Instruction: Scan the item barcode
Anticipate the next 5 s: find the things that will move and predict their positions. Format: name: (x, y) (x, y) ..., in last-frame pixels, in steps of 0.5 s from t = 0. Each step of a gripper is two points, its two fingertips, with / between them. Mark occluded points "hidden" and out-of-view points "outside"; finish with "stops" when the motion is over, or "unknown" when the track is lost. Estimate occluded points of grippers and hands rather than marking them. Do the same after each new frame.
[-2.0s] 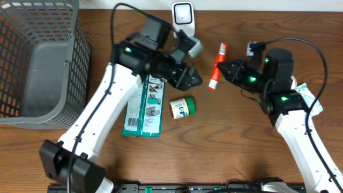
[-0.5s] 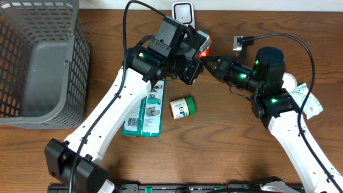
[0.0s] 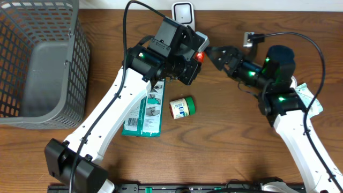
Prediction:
red coffee stick sachet: (198, 60) hidden hidden (198, 64) (199, 69) (199, 69) (200, 68) (200, 66) (200, 62) stops
robot's left gripper: (198, 69)/(198, 69) (181, 67)/(181, 67) (194, 76)/(195, 77) (198, 75)/(198, 75) (200, 79)/(201, 79) (198, 78)/(202, 81) (196, 77)/(202, 81) (198, 73)/(204, 78) (196, 72)/(201, 76) (197, 73)/(198, 74) (196, 76)/(196, 77)
robot's right gripper: (207, 50)/(217, 58) (236, 51)/(249, 63) (231, 56)/(245, 64) (217, 65)/(225, 66) (197, 65)/(205, 64) (196, 61)/(196, 61) (197, 60)/(197, 60) (198, 55)/(198, 55) (199, 54)/(199, 54) (197, 51)/(202, 55) (211, 45)/(218, 52)

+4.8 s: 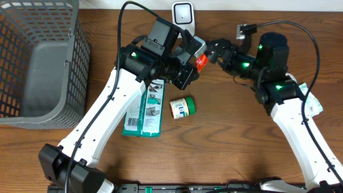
red coffee stick sachet: (200, 63) (200, 63) (200, 63) (199, 63) (198, 63) (198, 63) (199, 63) (199, 46) (200, 27) hidden hidden
robot's left gripper: (196, 75)/(197, 76) (195, 76)/(195, 76) (194, 76)/(195, 77) (194, 76)/(195, 77) (194, 77)/(195, 77) (194, 77)/(195, 78) (194, 77)/(194, 78) (186, 58)/(187, 58) (185, 42)/(186, 43) (183, 6)/(183, 7) outside
robot's right gripper: (201, 44)/(213, 54) (209, 50)/(216, 56) (210, 52)/(214, 56) (201, 50)/(205, 53) (205, 44)/(205, 44) (202, 47)/(208, 49) (211, 46)/(212, 46) (245, 41)/(252, 49) (302, 50)/(310, 68) (303, 56)/(311, 77) (305, 57)/(313, 79)

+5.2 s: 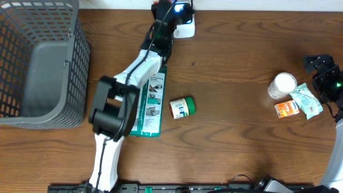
red coffee stick sachet: hidden (169, 17) (171, 17) (172, 12) (194, 20) (229, 39) (257, 99) (266, 116) stops
robot's left gripper: outside/(164, 0) (160, 17)/(160, 17) (162, 16)/(163, 17) (160, 15)/(161, 15) (171, 14)/(171, 15) (225, 59)/(226, 60) (256, 104)/(259, 105) (258, 104)/(273, 108) (202, 78)/(221, 82) (146, 81)/(159, 83) (157, 86)/(167, 90)

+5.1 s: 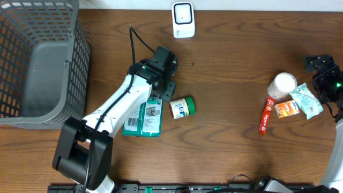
robot's left gripper: (159, 89)/(170, 93) (159, 101)/(170, 105) (165, 105)/(175, 107) (166, 105)/(177, 108) (162, 104)/(172, 106) (159, 103)/(170, 105) (155, 102)/(167, 103) (154, 103)/(166, 104) (152, 103)/(165, 104) (150, 104)/(162, 106) (131, 89)/(144, 87)
robot's right gripper: (305, 57)/(314, 79) (305, 57)/(314, 79) (305, 57)/(314, 79) (287, 67)/(294, 85) (233, 84)/(251, 93) (191, 92)/(214, 98) (177, 95)/(198, 103) (176, 99)/(194, 105) (174, 102)/(192, 108) (177, 101)/(191, 106) (180, 95)/(195, 97)

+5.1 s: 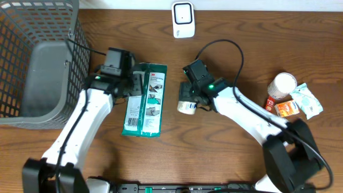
small jar with green lid: (188, 104) hidden hidden (181, 105) (182, 105) (182, 105) (183, 105) (183, 105) (183, 94) (184, 51) (185, 23)
robot's left gripper: (128, 86)/(141, 85) (123, 84)/(137, 83) (123, 85)/(137, 83) (123, 87)/(137, 85) (120, 89)/(136, 86) (118, 91)/(136, 87) (118, 91)/(136, 87) (118, 91)/(136, 87) (114, 89)/(132, 84) (97, 86)/(120, 78) (96, 86)/(119, 78)
robot's right gripper: (180, 91)/(196, 93) (174, 94)/(191, 91) (170, 101)/(194, 94) (175, 85)/(202, 77) (169, 95)/(195, 86) (169, 108)/(190, 99) (174, 109)/(192, 101) (176, 108)/(190, 102) (176, 99)/(190, 93) (180, 60)/(198, 55) (184, 25)/(203, 22)

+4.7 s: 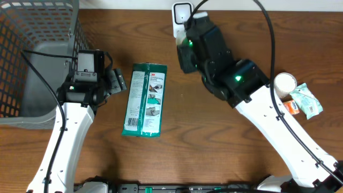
small jar with green lid: (185, 39) (185, 12) hidden hidden hidden hidden hidden hidden hidden hidden (235, 52)
robot's right gripper: (181, 47)/(200, 43) (178, 17)/(196, 14) outside outside outside (177, 2)/outside (178, 4)/(192, 2) outside outside (188, 8)/(204, 5) (226, 56)/(244, 53)

